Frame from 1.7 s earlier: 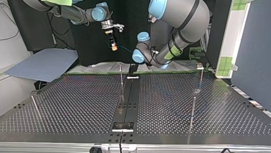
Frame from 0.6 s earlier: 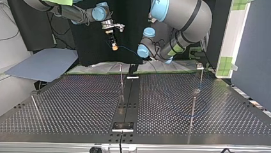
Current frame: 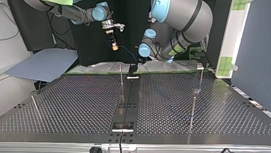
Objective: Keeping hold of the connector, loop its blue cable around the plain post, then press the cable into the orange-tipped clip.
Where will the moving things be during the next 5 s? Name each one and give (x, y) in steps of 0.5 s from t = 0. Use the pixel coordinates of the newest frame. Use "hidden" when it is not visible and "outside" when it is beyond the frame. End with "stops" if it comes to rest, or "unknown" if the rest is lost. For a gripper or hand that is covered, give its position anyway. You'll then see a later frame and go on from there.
blue cable with connector: (162, 88) (162, 88) (162, 88) (162, 88) (162, 88) (161, 88) (159, 88) (158, 89) stops
robot's left gripper: (139, 64) (138, 66) (139, 65) (139, 65) (139, 67) (139, 67) (136, 70) (134, 71) (132, 73) (132, 74) (130, 76)
robot's right gripper: (116, 48) (116, 47) (116, 47) (115, 48) (113, 49) (109, 54) (103, 58) (100, 59) (98, 60) (97, 60) (95, 63)

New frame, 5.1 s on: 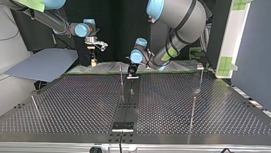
robot's left gripper: (130, 76) (132, 78) (133, 78) (133, 78) (133, 74) (130, 72) (129, 66) (123, 64) stops

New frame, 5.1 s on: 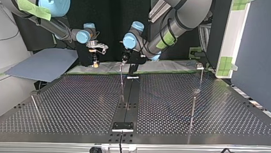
blue cable with connector: (156, 90) (156, 89) (156, 89) (157, 89) (158, 88) (159, 88) (160, 88) (160, 87) (161, 87) stops
robot's left gripper: (123, 63) (123, 62) (129, 55) (131, 53) (133, 52) (136, 50) (139, 51) (139, 51) (137, 50) (138, 51) (139, 52)
robot's right gripper: (97, 65) (97, 64) (96, 64) (94, 63) (99, 56) (102, 54) (105, 50) (106, 47) (108, 45) (110, 45) (112, 45)

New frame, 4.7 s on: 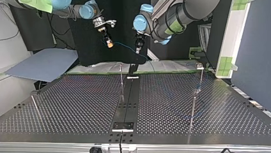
robot's left gripper: (139, 51) (139, 52) (139, 52) (135, 56) (136, 57) (137, 57) (134, 56) (133, 55) (134, 57) (133, 59) (133, 56)
robot's right gripper: (111, 45) (113, 44) (114, 44) (114, 44) (114, 44) (113, 45) (110, 48) (109, 49) (109, 50) (109, 53) (109, 53)

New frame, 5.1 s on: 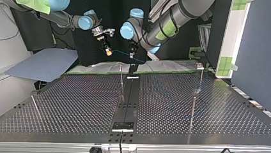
robot's left gripper: (133, 55) (127, 63) (138, 76) (140, 77) (141, 72) (141, 67) (141, 62) (143, 57) (138, 61) (141, 63) (142, 62)
robot's right gripper: (110, 53) (111, 52) (111, 52) (112, 52) (112, 52) (112, 52) (113, 51) (113, 51) stops

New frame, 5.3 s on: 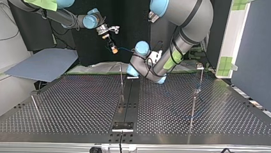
robot's left gripper: (142, 60) (140, 61) (141, 57) (143, 56) (144, 54) (144, 54) (144, 55) (144, 55) (143, 55) (143, 55) (142, 60)

